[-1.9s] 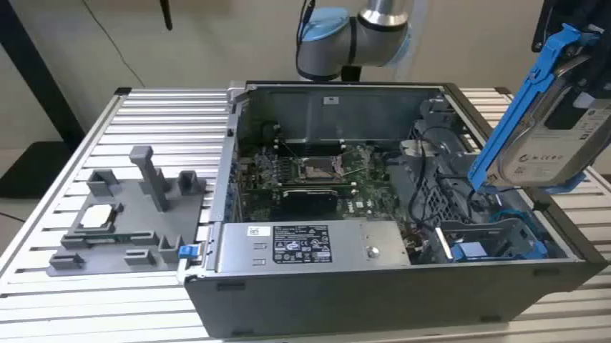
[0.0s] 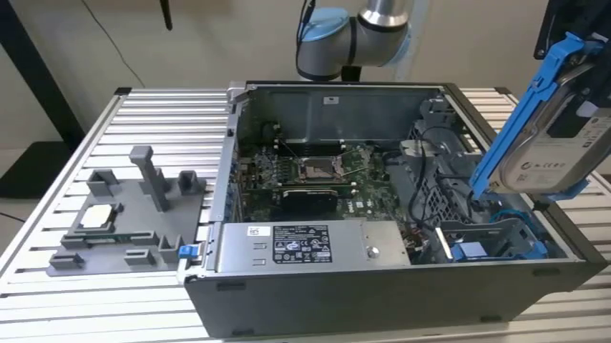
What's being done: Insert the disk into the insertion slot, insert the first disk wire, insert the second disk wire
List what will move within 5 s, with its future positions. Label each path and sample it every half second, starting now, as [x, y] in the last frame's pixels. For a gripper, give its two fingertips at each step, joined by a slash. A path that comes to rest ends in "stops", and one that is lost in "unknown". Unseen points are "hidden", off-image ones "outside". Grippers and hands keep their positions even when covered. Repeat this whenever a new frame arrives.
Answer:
hard disk in blue caddy: [553, 123] [550, 132] [548, 142] [545, 151] [541, 158] [536, 162] [531, 167] [525, 171] [518, 175] [512, 179] [507, 184]
gripper: [550, 124]/[550, 124] [551, 138]/[551, 138] [548, 149]/[548, 149] [543, 156]/[543, 156] [543, 156]/[543, 156] [539, 160]/[539, 160] [533, 167]/[533, 167] [527, 172]/[527, 172] [521, 174]/[521, 174] [517, 176]/[517, 176] [513, 181]/[513, 181]

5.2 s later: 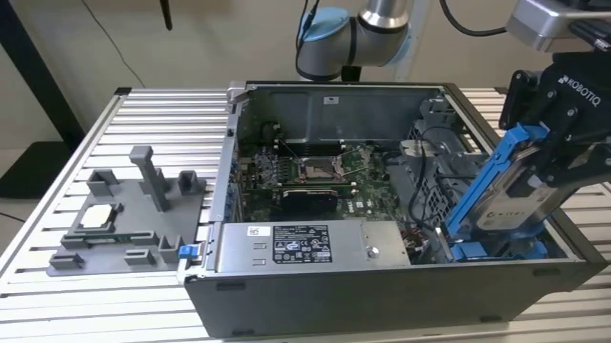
hard disk in blue caddy: [505, 186] [501, 191] [498, 195] [495, 198] [491, 203] [483, 222] [472, 246] stops
gripper: [511, 183]/[511, 183] [506, 186]/[506, 186] [502, 190]/[502, 190] [499, 194]/[499, 194] [495, 199]/[495, 199] [484, 162]/[524, 223] [487, 155]/[527, 216] [485, 149]/[523, 208] [483, 148]/[519, 207] [479, 148]/[514, 206] [477, 148]/[512, 206]

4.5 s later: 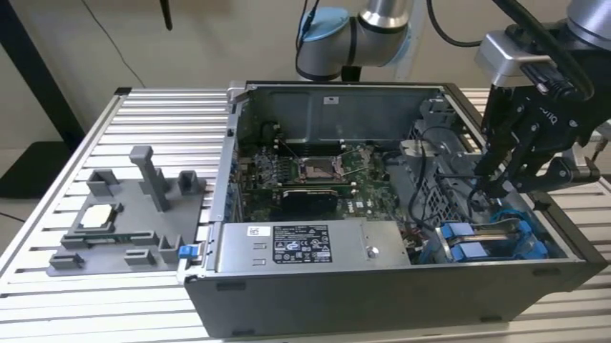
black disk cable: [461, 177] [461, 177] [461, 177] [461, 177] [462, 177] [462, 177] [465, 179] [470, 180] [475, 182] [481, 184] [484, 185]
gripper: [479, 148]/[514, 206] [477, 148]/[512, 206] [477, 147]/[512, 205] [487, 181]/[487, 181] [487, 181]/[487, 181] [487, 182]/[487, 182] [490, 185]/[490, 185] [497, 190]/[497, 190] [506, 195]/[506, 195] [515, 199]/[515, 199] [522, 203]/[522, 203]

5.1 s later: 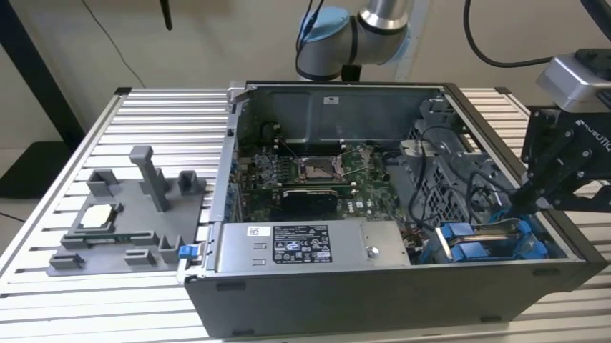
gripper: [523, 204]/[523, 204] [523, 207]/[523, 207] [522, 209]/[522, 209] [522, 210]/[522, 210] [521, 212]/[521, 212] [520, 213]/[520, 213] [519, 213]/[519, 213] [518, 214]/[518, 214] [517, 216]/[517, 216] stops

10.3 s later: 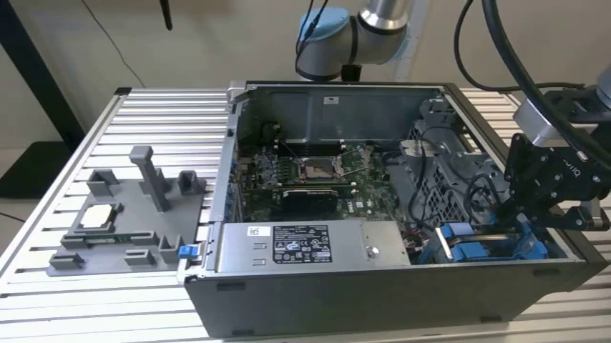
gripper: [507, 218]/[507, 218] [504, 222]/[504, 222] [493, 190]/[527, 248] [498, 183]/[534, 241] [506, 172]/[544, 231] [507, 169]/[547, 228] [508, 168]/[548, 227] [511, 164]/[551, 223] [513, 161]/[554, 221] stops

